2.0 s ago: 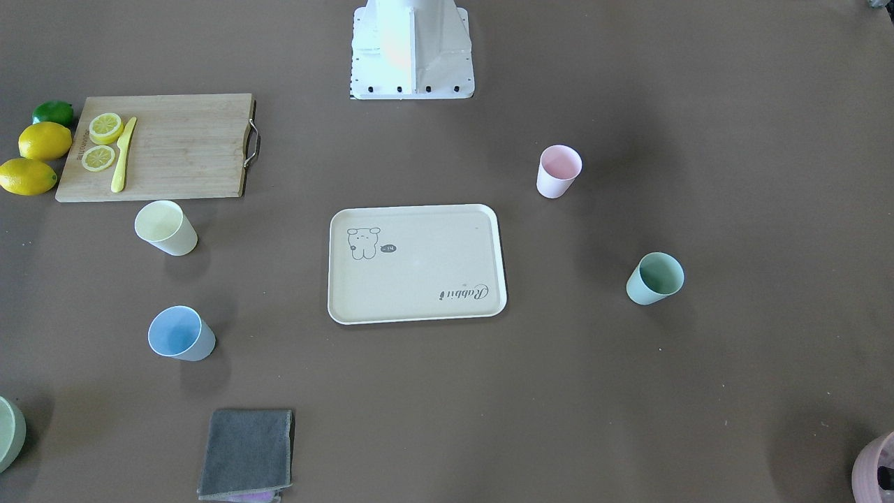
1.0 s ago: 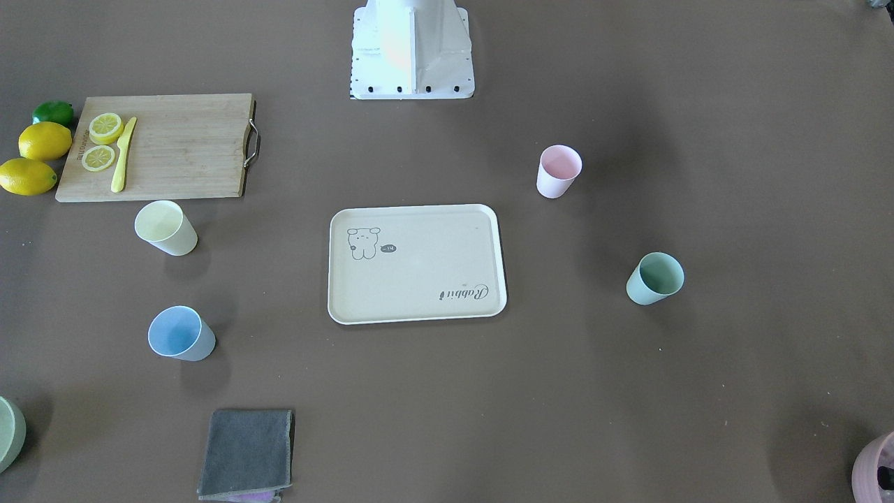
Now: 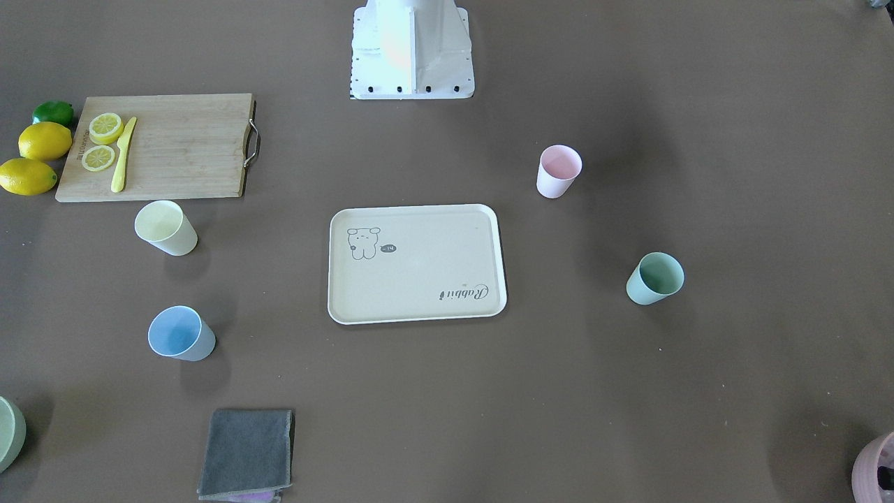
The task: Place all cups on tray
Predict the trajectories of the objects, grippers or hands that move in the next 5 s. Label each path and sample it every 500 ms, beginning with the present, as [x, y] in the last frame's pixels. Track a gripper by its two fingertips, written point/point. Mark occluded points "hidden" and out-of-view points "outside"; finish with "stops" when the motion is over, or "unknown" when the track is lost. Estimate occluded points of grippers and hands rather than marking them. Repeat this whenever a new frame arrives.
robot's right gripper: outside outside outside outside outside outside [12, 212]/outside [116, 230]/[59, 236] [142, 222]/[88, 227] [154, 219]/[101, 223] [159, 224]/[112, 227]

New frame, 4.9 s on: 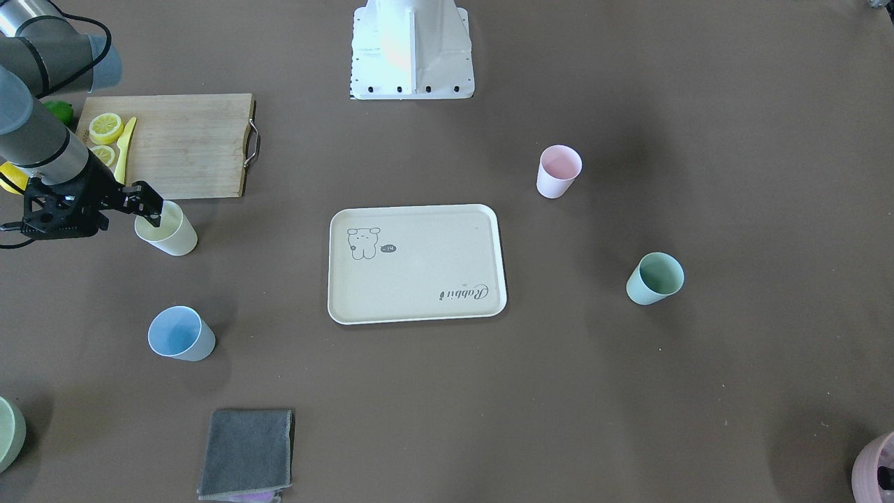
cream cup: [166, 228] [175, 224] [188, 220] [236, 209] [284, 198] [315, 200] [337, 210] [360, 219] [367, 223] stops
robot's left gripper: outside outside outside outside/[889, 203] [826, 181]/[776, 178] [736, 166]/[689, 165] [687, 159]/[641, 159] [676, 156]/[631, 155] [671, 155]/[625, 154] [648, 151]/[604, 151] [623, 158]/[579, 158]
robot's right gripper: [158, 222]/[108, 225] [157, 230]/[140, 230] [167, 220]/[165, 220] [206, 207]/[204, 207] [294, 193]/[292, 193] [342, 195]/[340, 195] [345, 205]/[343, 205] [350, 218]/[348, 218] [353, 224]/[350, 224] [368, 216]/[329, 215] [358, 195]/[304, 194]

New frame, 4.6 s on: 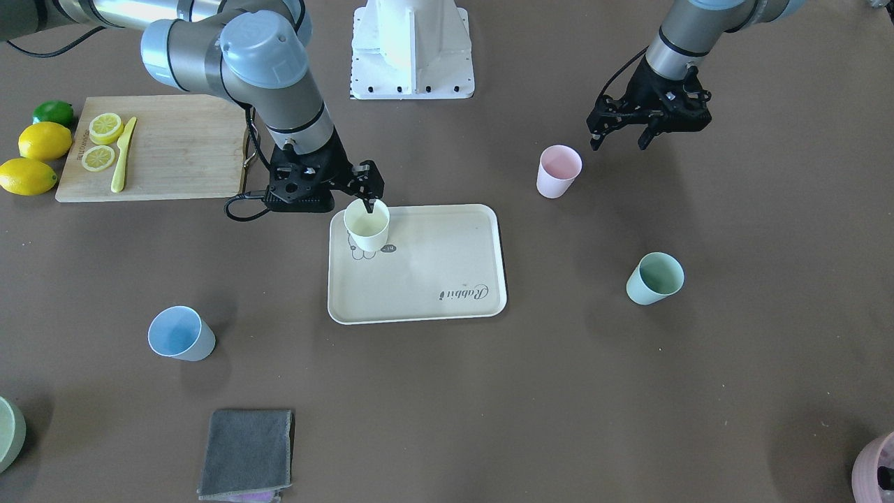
pink cup: [559, 170] [559, 170] [559, 170] [551, 173] [541, 175] [527, 179] [482, 198] [476, 202] [471, 205] stops
robot's left gripper: [643, 150]/[598, 150] [617, 161]/[574, 161] [598, 170]/[563, 170] [574, 171]/[564, 171] [569, 177]/[568, 177] [531, 176]/[529, 176] [505, 196]/[503, 196] [496, 206]/[495, 206] [488, 206]/[487, 206] [486, 205]/[483, 206] [496, 205]/[469, 208]
robot's right gripper: [369, 210]/[320, 210] [354, 194]/[300, 192] [332, 195]/[276, 192] [308, 197]/[251, 193] [278, 202]/[219, 199] [214, 224]/[151, 225] [158, 268]/[90, 269] [132, 323]/[65, 326] [130, 330]/[64, 333] [136, 329]/[71, 332] [155, 323]/[93, 327]

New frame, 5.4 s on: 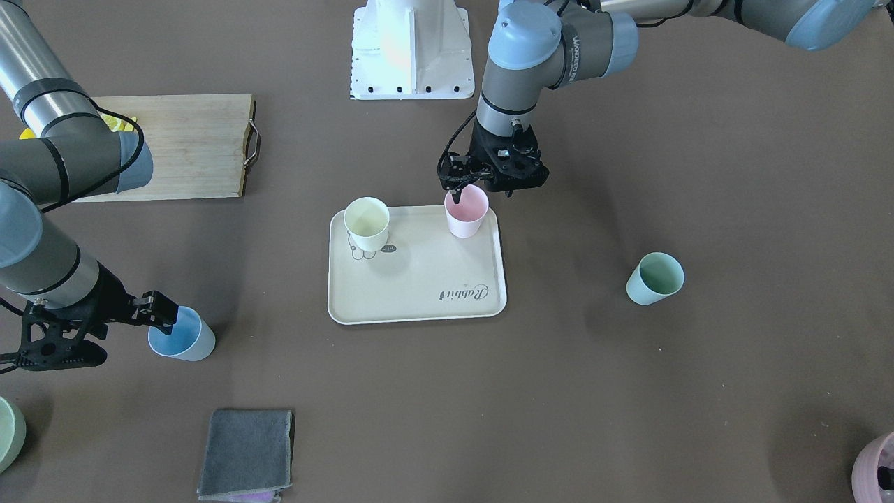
blue cup: [182, 334] [186, 324] [191, 314] [214, 304] [286, 291] [324, 286] [342, 286] [361, 285] stops
robot's left gripper: [507, 197]/[460, 203] [510, 197]/[461, 203] [518, 197]/[468, 203] [538, 203]/[487, 208] [574, 211]/[520, 214] [652, 237]/[594, 237] [726, 260]/[666, 258] [739, 273]/[680, 271] [736, 295]/[681, 292] [717, 287]/[665, 285] [694, 282]/[649, 279]
robot's right gripper: [172, 330]/[112, 335] [179, 328]/[137, 332] [168, 327]/[166, 327] [188, 301]/[186, 301] [268, 288]/[266, 288] [323, 278]/[321, 278] [341, 278]/[339, 278] [345, 283]/[341, 283] [363, 283]/[316, 281] [341, 287]/[285, 283] [312, 284]/[254, 276]

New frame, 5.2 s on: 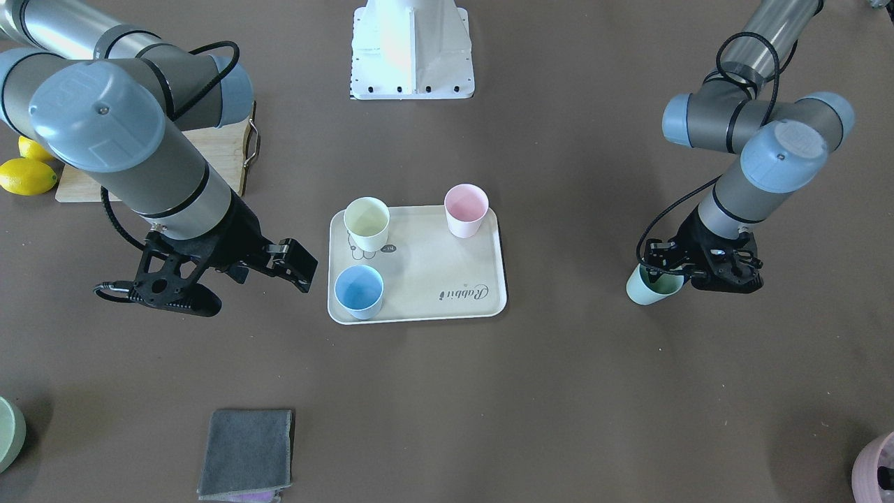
green cup: [655, 278] [646, 275] [592, 260] [538, 253] [502, 257] [478, 266] [474, 277] stops
robot's left gripper: [687, 283]/[652, 280] [665, 282]/[664, 282] [632, 265]/[630, 265] [538, 249]/[536, 249] [504, 260]/[502, 260] [496, 277]/[495, 277] [496, 281]/[492, 282] [545, 276]/[494, 278] [655, 266]/[595, 261] [887, 257]/[818, 249] outside
robot's right gripper: [305, 286]/[247, 278] [291, 285]/[232, 275] [249, 268]/[187, 262] [169, 269]/[103, 267] [103, 262]/[36, 263] [68, 255]/[0, 258] [53, 254]/outside outside outside outside outside

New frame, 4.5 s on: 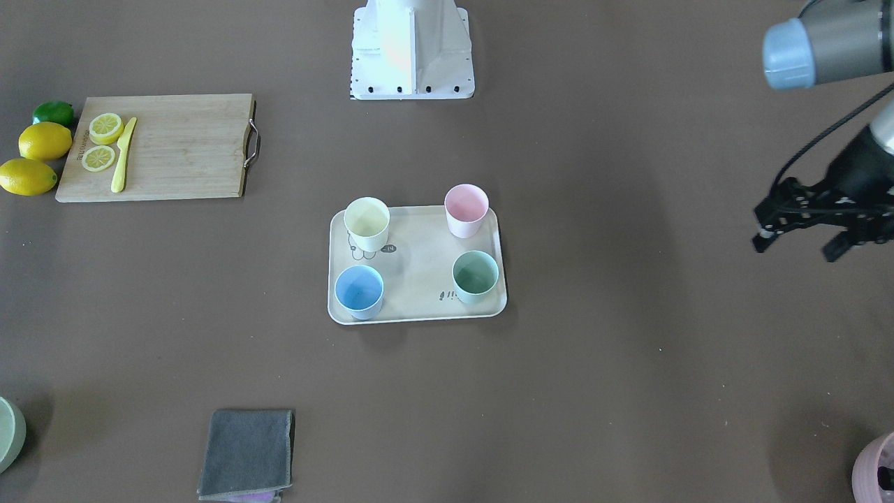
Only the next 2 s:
robot's left gripper: [880, 257]/[812, 249] outside outside outside outside

